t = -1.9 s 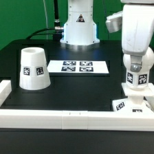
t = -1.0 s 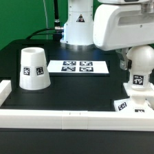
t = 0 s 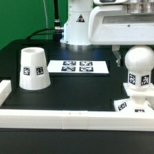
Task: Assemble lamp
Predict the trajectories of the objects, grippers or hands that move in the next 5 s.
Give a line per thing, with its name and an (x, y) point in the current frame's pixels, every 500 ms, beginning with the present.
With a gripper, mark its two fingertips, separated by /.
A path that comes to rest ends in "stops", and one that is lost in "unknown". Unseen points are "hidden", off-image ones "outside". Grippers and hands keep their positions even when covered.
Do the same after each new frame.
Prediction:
gripper: (125, 66)/outside (129, 65)/outside (131, 64)/(152, 69) (124, 64)/outside (123, 66)/outside (126, 67)/outside (128, 69)/(153, 62) (135, 71)/(146, 61) (146, 73)/(140, 61) (150, 72)/(136, 61) (146, 72)/(132, 62)

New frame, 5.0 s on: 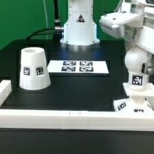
white lamp bulb: (139, 68) (138, 68) (136, 68) (136, 68) (137, 68) (138, 68) (139, 68) (140, 68) (141, 68) (140, 68) (138, 67)
white lamp base: (137, 103) (135, 102) (133, 102) (133, 102) (134, 102) (136, 102) (137, 102) (137, 102) (137, 102) (135, 101) (134, 101)
gripper: (146, 72)/(132, 62) (140, 72)/(133, 62) (132, 71)/(137, 62) (128, 71)/(142, 63) (123, 70)/(147, 63) (125, 68)/(153, 64) (126, 67)/outside (129, 65)/outside (134, 64)/(153, 70) (137, 62)/(152, 70) (136, 57)/outside

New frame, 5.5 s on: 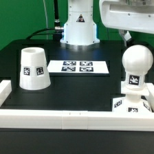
gripper: (131, 46)/outside (130, 46)/outside (114, 45)/(143, 48) (66, 38)/(93, 37) (68, 40)/(95, 38) (51, 37)/(77, 35) (42, 34)/(69, 31) (37, 41)/(64, 39) (36, 48)/(62, 46) (34, 56)/(60, 53) (42, 55)/(52, 54)

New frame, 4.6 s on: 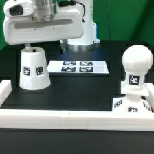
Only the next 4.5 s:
white conical lamp shade: (34, 69) (37, 69) (40, 68) (51, 60) (67, 48) (85, 39) (107, 37) (129, 36) (137, 46) (135, 63)
gripper: (34, 56)/(59, 53) (45, 55)/(50, 54) (47, 55)/(48, 54) (66, 50)/(68, 50) (91, 24)/(93, 24) (94, 20)/(96, 20) (117, 1)/(120, 0) outside (153, 31)/outside (149, 41)/(152, 41)

